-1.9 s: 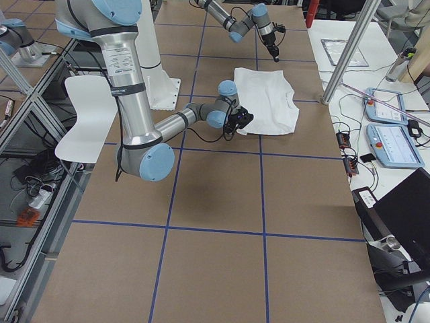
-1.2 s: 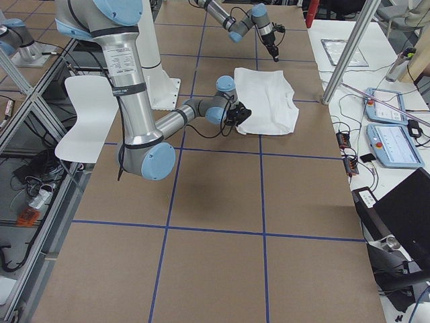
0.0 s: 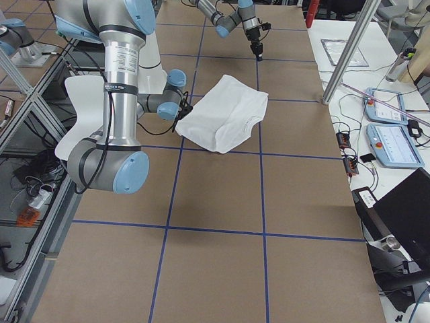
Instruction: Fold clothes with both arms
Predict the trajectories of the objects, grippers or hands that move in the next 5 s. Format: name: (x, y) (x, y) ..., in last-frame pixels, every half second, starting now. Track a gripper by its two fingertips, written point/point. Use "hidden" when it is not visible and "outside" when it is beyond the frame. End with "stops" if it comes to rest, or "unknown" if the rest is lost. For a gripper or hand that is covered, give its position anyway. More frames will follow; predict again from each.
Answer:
white shirt: (224, 114) (224, 114) (225, 114) (226, 113) (227, 112) (240, 107) (250, 103) stops
robot's left gripper: (260, 62)/(261, 62) (236, 69)/(238, 69) (223, 78)/(226, 79) (221, 80)/(224, 82) (230, 78)/(230, 78) (263, 76)/(263, 76) (281, 81)/(281, 81) (276, 78)/(278, 78) (261, 63)/(262, 63) (258, 59)/(259, 59) (257, 60)/(259, 60)
robot's right gripper: (172, 116)/(168, 119) (203, 106)/(190, 115) (228, 105)/(214, 115) (229, 105)/(215, 116) (230, 107)/(216, 117) (232, 102)/(218, 113) (238, 98)/(224, 109) (237, 96)/(226, 108) (232, 93)/(226, 106) (224, 96)/(222, 108) (217, 100)/(218, 110)

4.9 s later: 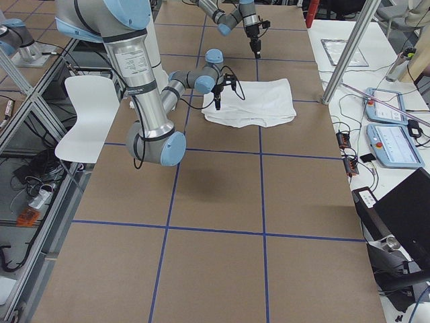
robot's right gripper: (218, 99)/(218, 110) (214, 105)/(215, 109) (215, 108)/(215, 108) (213, 110)/(213, 110) (211, 115)/(211, 115) (211, 113)/(211, 116) (214, 105)/(207, 117) (215, 105)/(202, 115) (213, 109)/(201, 117) (213, 110)/(201, 119) (212, 112)/(201, 120)

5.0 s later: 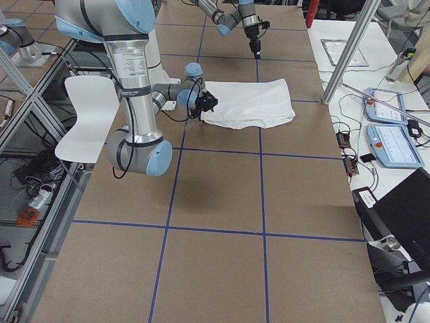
robot's left gripper: (257, 60)/(259, 60) (257, 60)/(259, 60) (257, 59)/(259, 59) (257, 59)/(258, 59) (246, 62)/(248, 61) (216, 68)/(218, 68) (204, 80)/(206, 81) (204, 83)/(206, 85) (203, 85)/(205, 86) (203, 85)/(203, 85) (202, 73)/(202, 73)
robot's right gripper: (212, 112)/(201, 120) (212, 114)/(201, 121) (209, 118)/(205, 120) (208, 117)/(207, 118) (206, 114)/(205, 115) (204, 112)/(202, 112) (203, 111)/(202, 112) (203, 111)/(202, 112) (203, 110)/(202, 111) (203, 110)/(202, 110) (203, 101)/(202, 102)

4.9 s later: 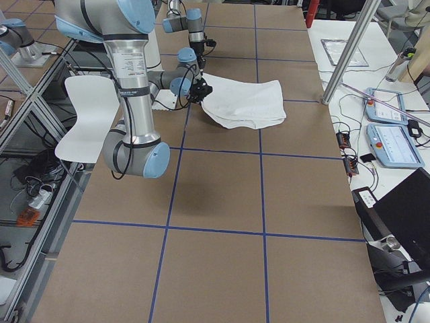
white shirt: (243, 103) (249, 103) (255, 104) (261, 104) (267, 105) (270, 105) stops
robot's left gripper: (202, 77)/(202, 77) (221, 65)/(221, 65) (254, 71)/(254, 71) (270, 73)/(271, 73) (280, 76)/(280, 76) (292, 69)/(297, 69) (287, 62)/(294, 64) (280, 42)/(281, 46) (283, 11)/(279, 18) outside/(265, 2) outside
robot's right gripper: (203, 104)/(201, 105) (217, 91)/(216, 91) (247, 93)/(246, 94) (268, 99)/(267, 100) (280, 104)/(278, 105) (294, 106)/(287, 114) (298, 113)/(290, 125) (297, 141)/(292, 157) (279, 177)/(277, 197) (260, 198)/(260, 221) (252, 197)/(251, 220)

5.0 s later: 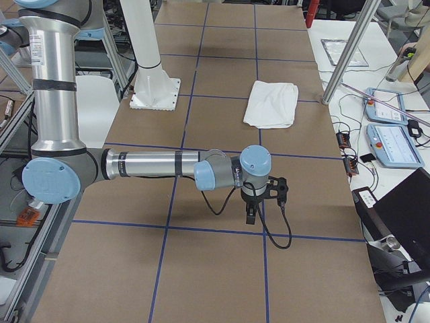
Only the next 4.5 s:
robot's left gripper: outside outside stops
robot's right gripper: (252, 197)/(251, 220) (251, 199)/(249, 221) (250, 199)/(248, 222) (250, 198)/(248, 221) (249, 197)/(247, 220) (248, 193)/(246, 214) (248, 191)/(246, 212) stops

